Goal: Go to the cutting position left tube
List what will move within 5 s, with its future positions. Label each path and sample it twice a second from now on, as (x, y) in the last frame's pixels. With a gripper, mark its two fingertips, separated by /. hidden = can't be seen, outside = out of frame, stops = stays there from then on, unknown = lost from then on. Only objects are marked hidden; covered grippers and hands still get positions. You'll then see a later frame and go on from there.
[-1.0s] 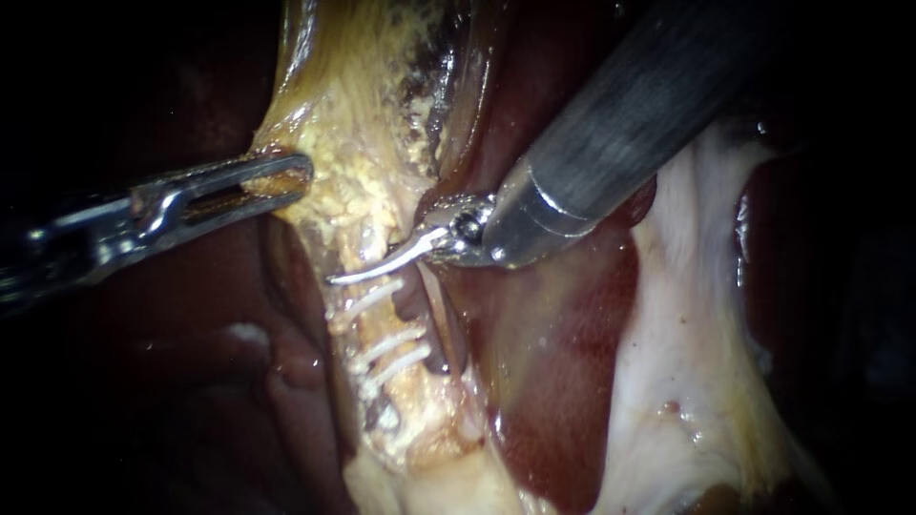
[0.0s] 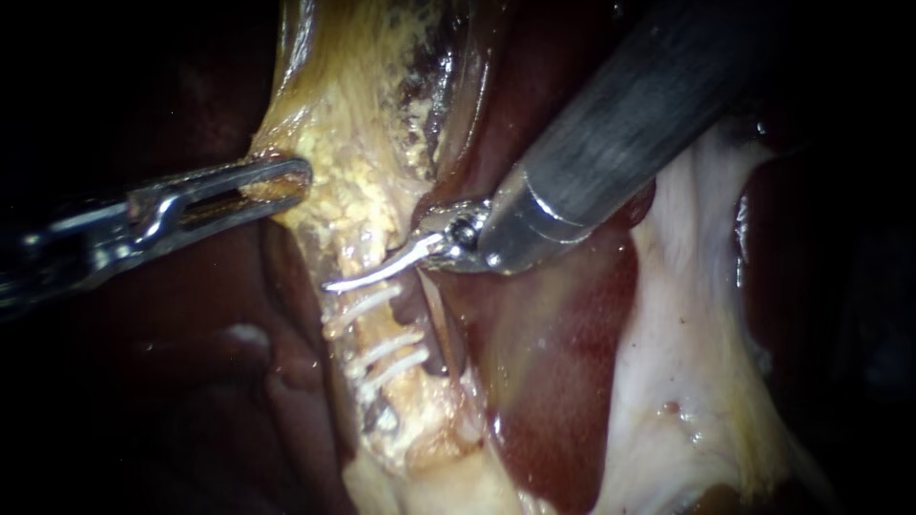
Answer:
left gripper: (308, 167)/(306, 192) (304, 165)/(302, 191) (301, 163)/(299, 189) (298, 161)/(297, 187) (293, 159)/(292, 183) stops
right gripper: (325, 288)/(331, 257) (372, 287)/(370, 254) (411, 292)/(402, 257) (437, 306)/(423, 270) (431, 343)/(418, 304) (413, 353)/(401, 314) (394, 350)/(386, 313) (378, 350)/(375, 315) (371, 366)/(369, 327) (352, 386)/(349, 348) (346, 380)/(340, 351)

